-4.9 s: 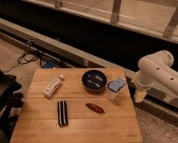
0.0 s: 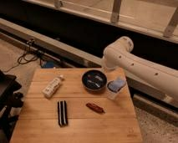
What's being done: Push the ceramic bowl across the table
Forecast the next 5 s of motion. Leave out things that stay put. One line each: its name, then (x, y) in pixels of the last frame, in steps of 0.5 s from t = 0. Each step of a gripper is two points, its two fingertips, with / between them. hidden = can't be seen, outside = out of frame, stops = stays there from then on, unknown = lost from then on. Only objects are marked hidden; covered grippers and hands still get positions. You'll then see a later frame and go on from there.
robot's right gripper: (104, 74)/(103, 69) (108, 75)/(107, 71) (107, 77)/(107, 72) (110, 77)/(109, 73) (106, 76)/(105, 71) (107, 76)/(105, 71) (108, 77)/(107, 75) (108, 77)/(108, 76) (109, 78)/(109, 77) (109, 82)/(108, 78) (107, 83)/(104, 75)

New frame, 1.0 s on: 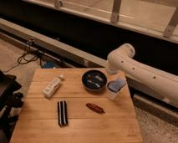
dark ceramic bowl: (94, 81) (94, 81) (94, 81) (94, 81) (94, 81) (94, 81) (93, 81) (93, 81) (92, 81) (89, 81) (85, 81)
robot's right gripper: (107, 77)/(107, 72) (110, 77)/(109, 73) (106, 76)/(105, 71) (107, 76)/(105, 71) (108, 77)/(107, 75) (108, 77)/(108, 76) (109, 78)/(109, 77) (109, 82)/(108, 78) (107, 83)/(104, 75) (103, 81)/(102, 78) (99, 81)/(98, 79)

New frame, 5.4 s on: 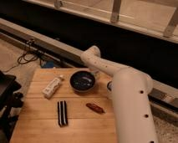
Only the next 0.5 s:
dark ceramic bowl: (83, 82) (79, 82)

